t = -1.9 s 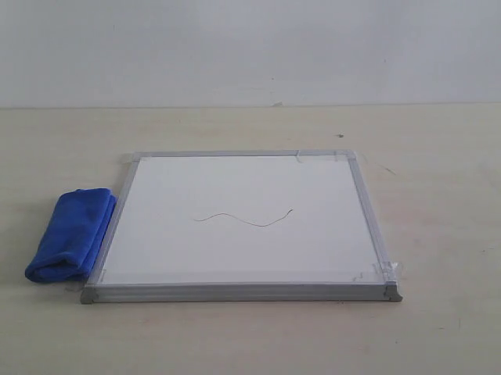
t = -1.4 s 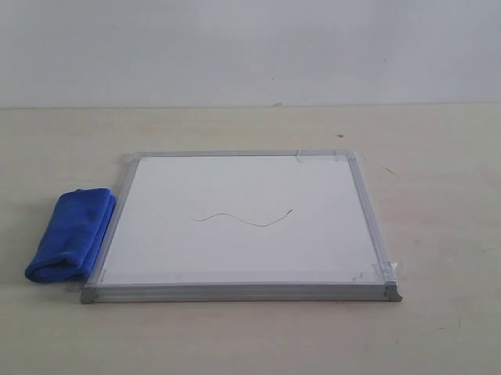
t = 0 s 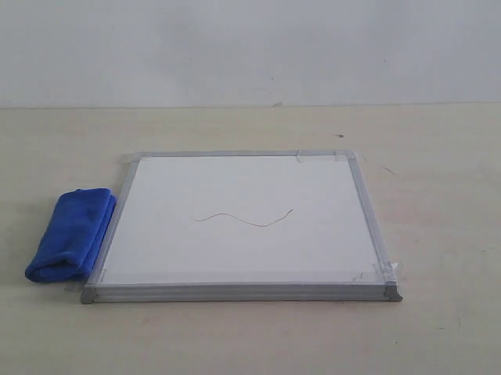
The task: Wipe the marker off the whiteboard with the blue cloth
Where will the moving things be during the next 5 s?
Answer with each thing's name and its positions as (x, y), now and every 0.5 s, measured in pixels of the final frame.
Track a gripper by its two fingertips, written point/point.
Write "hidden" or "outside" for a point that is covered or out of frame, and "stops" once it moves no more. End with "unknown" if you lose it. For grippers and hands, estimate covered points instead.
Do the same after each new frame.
blue cloth: (73, 234) (73, 234) (73, 234) (73, 234) (73, 234) (73, 234) (73, 234) (73, 236) (78, 223) (109, 171) (223, 175)
robot's right gripper: outside (201, 139)/(214, 130) (15, 185)/(65, 168) (19, 232)/(75, 214) (32, 245)/(84, 222) (42, 227)/(93, 201) (45, 235)/(99, 217) (44, 243)/(98, 228) (69, 237)/(75, 235) (95, 157)/(102, 154) (238, 171)/(244, 168)

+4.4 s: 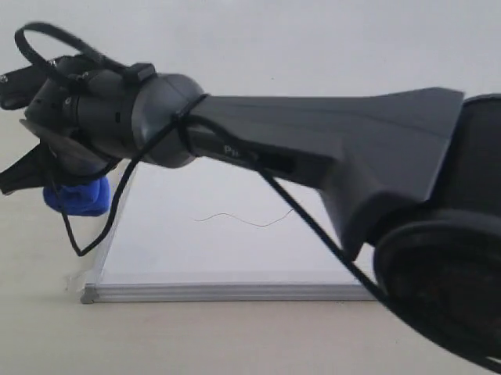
blue cloth: (85, 172) (209, 168) (278, 202) (247, 219) (216, 226) (280, 205) (277, 200) (274, 195) (219, 209) (245, 191) (291, 203)
robot's right gripper: (80, 168)/(86, 165) (203, 162)/(209, 159) (291, 201)/(296, 198) (229, 224)/(233, 222) (228, 223)/(232, 220) (267, 215)/(271, 213) (161, 232)/(165, 229) (279, 202)/(283, 199) (185, 224)/(188, 222) (240, 192)/(244, 190) (329, 210)/(332, 208)

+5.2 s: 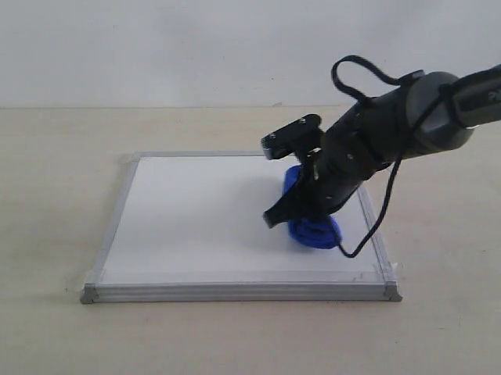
blue cloth: (309, 207) (360, 200) (401, 196) (401, 205) (402, 211) (404, 213) stops
robot's right gripper: (297, 216)/(300, 214) (286, 216)/(290, 214) (401, 200)/(405, 198) (394, 200)/(397, 198) (376, 221)/(414, 196) (390, 165)/(416, 154) (388, 214)/(388, 214) (386, 166)/(386, 166) (389, 202)/(389, 202) (404, 187)/(404, 187) (419, 233)/(419, 233)

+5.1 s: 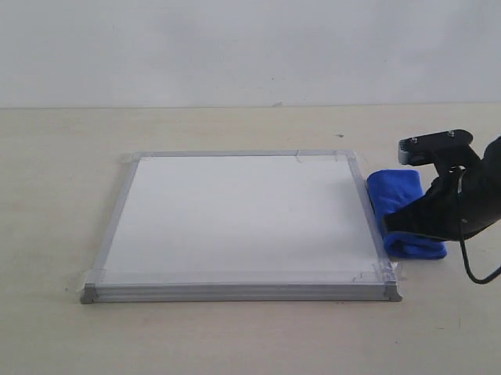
robot's right gripper: (419, 231)/(419, 231) (443, 150)/(443, 150) (453, 197)/(453, 197) (454, 199)/(454, 199) (465, 185)/(465, 185) outside outside outside outside outside outside

